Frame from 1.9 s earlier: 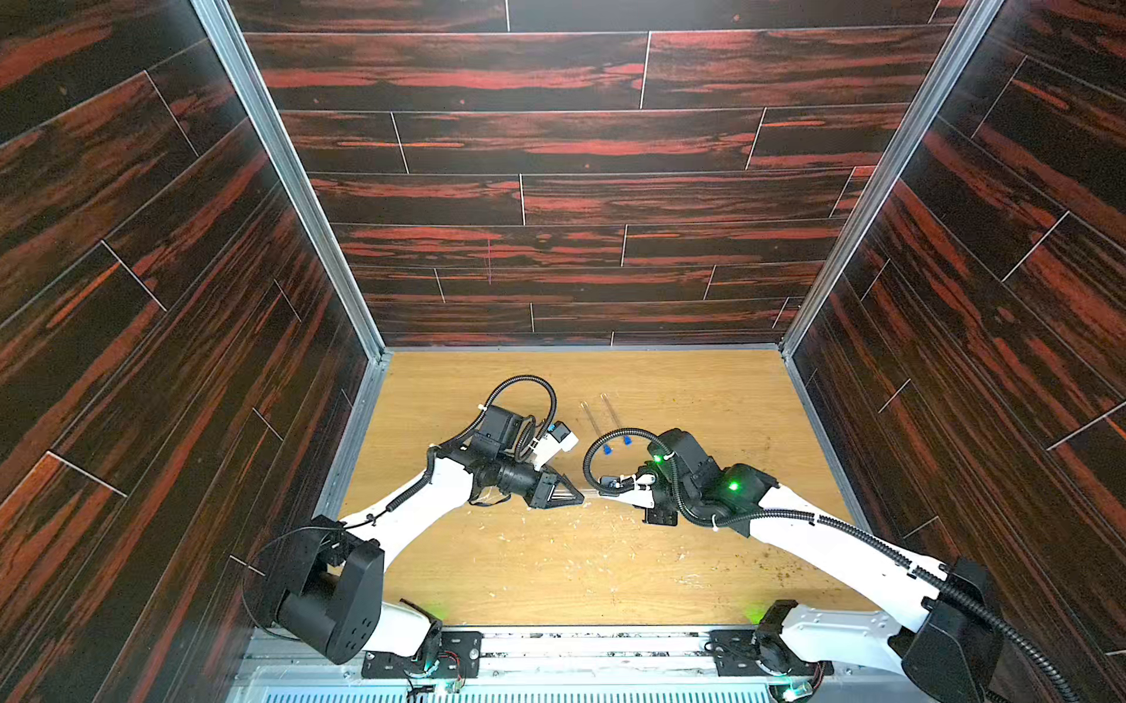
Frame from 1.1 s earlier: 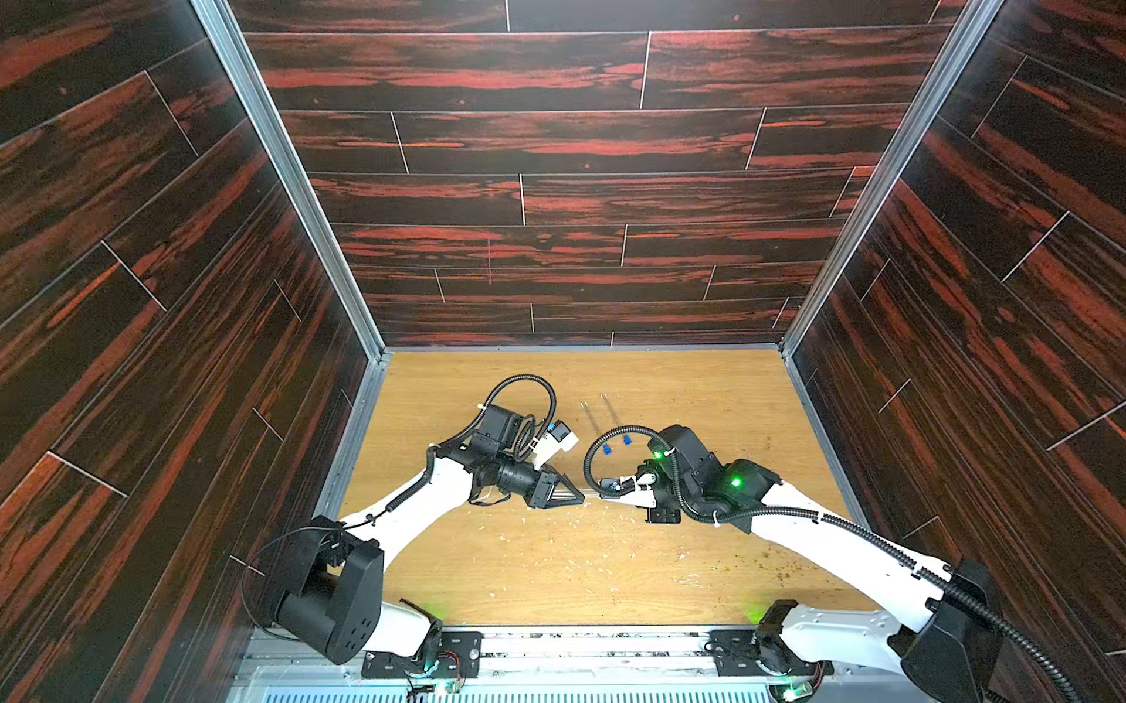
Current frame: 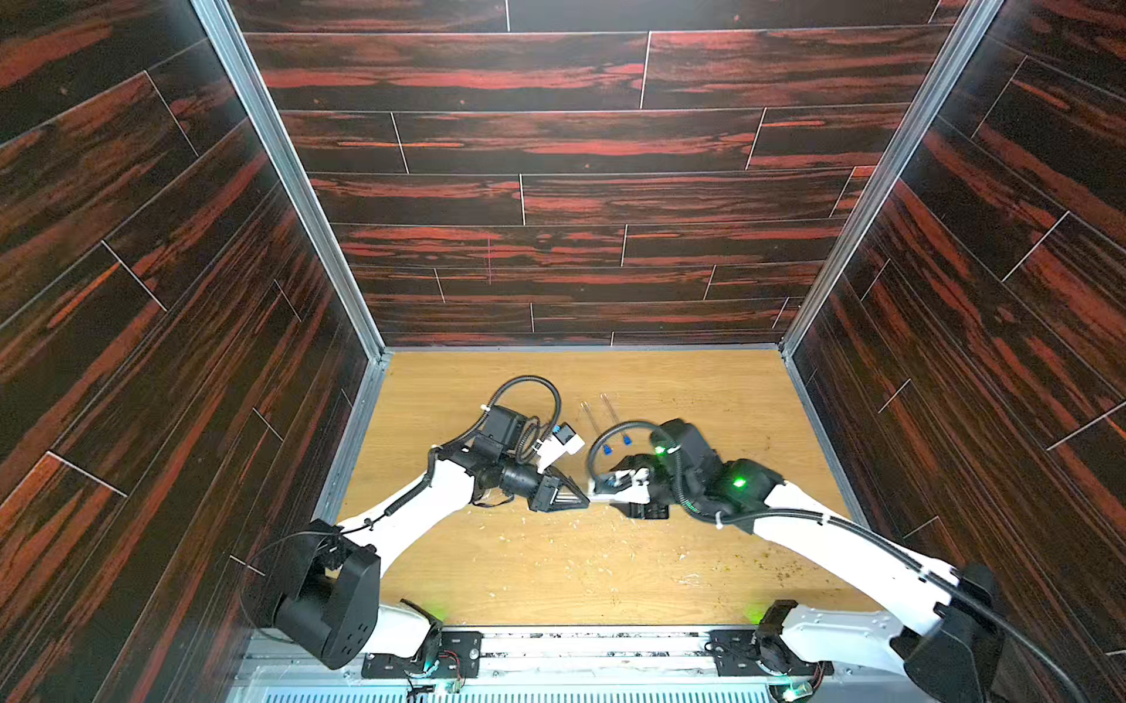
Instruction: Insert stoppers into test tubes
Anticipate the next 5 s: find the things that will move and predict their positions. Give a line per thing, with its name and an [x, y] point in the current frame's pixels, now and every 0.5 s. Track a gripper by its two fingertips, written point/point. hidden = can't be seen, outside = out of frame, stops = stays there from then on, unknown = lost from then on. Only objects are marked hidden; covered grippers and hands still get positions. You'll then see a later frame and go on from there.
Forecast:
clear test tube: [598, 499] [576, 467] stops
blue stopper: hidden [609, 462] [602, 449] stops
robot's left gripper: [586, 500]/[587, 503] [555, 464]/[557, 467] [555, 462]/[557, 465] [556, 462]/[557, 464] [556, 463]/[557, 465] [556, 464]/[557, 467] [556, 466]/[558, 468] [556, 465]/[557, 468] [557, 469]/[558, 471] [558, 473]/[559, 476] [558, 480]/[560, 482]
robot's right gripper: [612, 503]/[612, 472] [628, 470]/[635, 449] [612, 473]/[616, 460] [607, 465]/[611, 452] [604, 461]/[607, 450] [603, 459]/[605, 450] [603, 459]/[604, 451] [602, 457]/[602, 448] [600, 450]/[600, 444] [597, 444]/[597, 438] [600, 454]/[599, 448]

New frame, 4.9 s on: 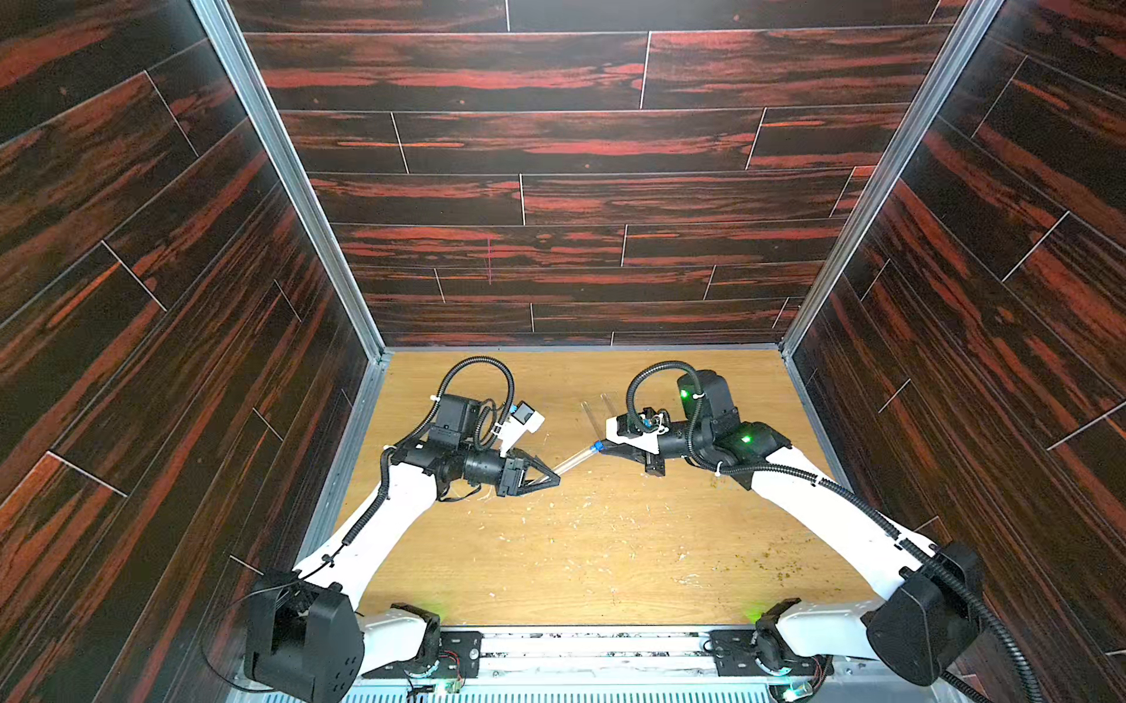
clear test tube: [570, 464] [569, 467] [568, 467] [567, 471] [566, 468] [568, 449] [554, 454] [539, 460] stops
blue stopper: [598, 446] [598, 449] [597, 450] [595, 453] [593, 452] [593, 432] [571, 432] [548, 433] hidden hidden [538, 434]
robot's left gripper: [558, 479]/[560, 481] [558, 482]/[559, 484] [557, 483]/[559, 485] [557, 485]/[558, 487] [555, 483]/[557, 485] [558, 463]/[560, 465] [543, 448]/[548, 448] [528, 451]/[533, 451] [527, 464]/[537, 464] [518, 460]/[541, 461] [474, 433]/[513, 439]
robot's right gripper: [600, 452]/[599, 445] [599, 456]/[598, 450] [598, 455]/[597, 449] [596, 459]/[595, 453] [595, 465]/[593, 449] [642, 471]/[649, 445] [684, 458]/[719, 438] [696, 451]/[739, 436] stops

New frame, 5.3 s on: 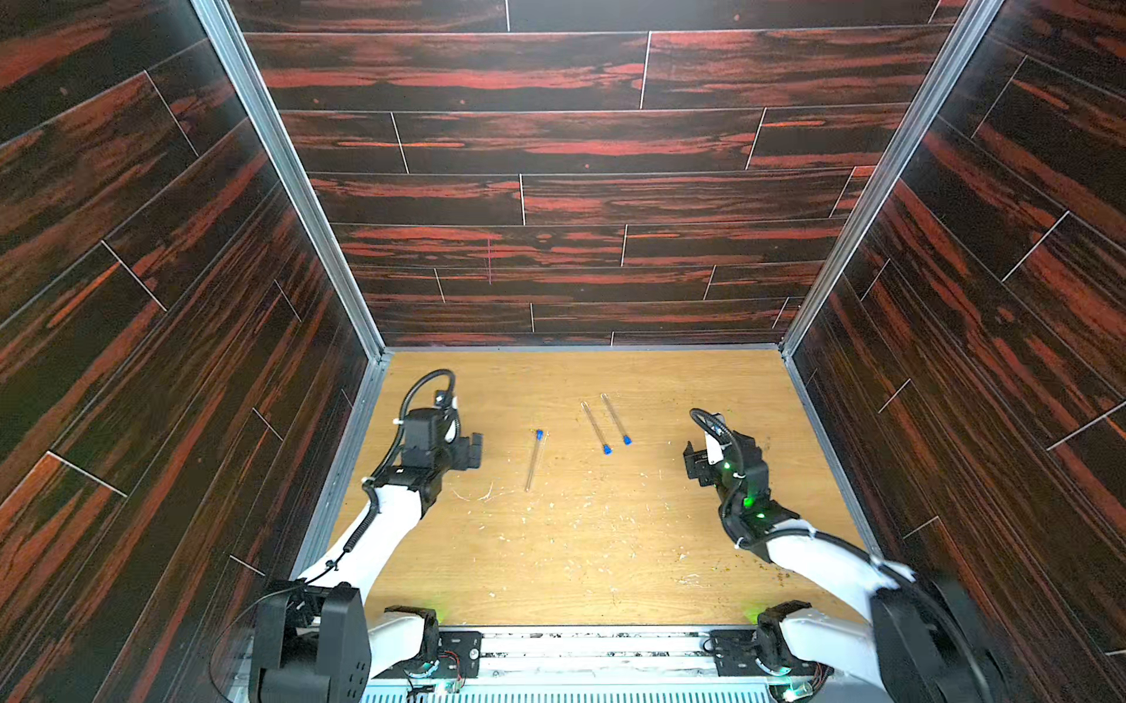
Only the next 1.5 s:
robot's left gripper: [432, 435]/[476, 439] [414, 457]/[457, 455] [405, 445]/[448, 438] [408, 452]/[450, 443]
robot's right gripper: [691, 443]/[733, 433] [716, 437]/[759, 436] [741, 435]/[784, 443] [740, 434]/[784, 443]

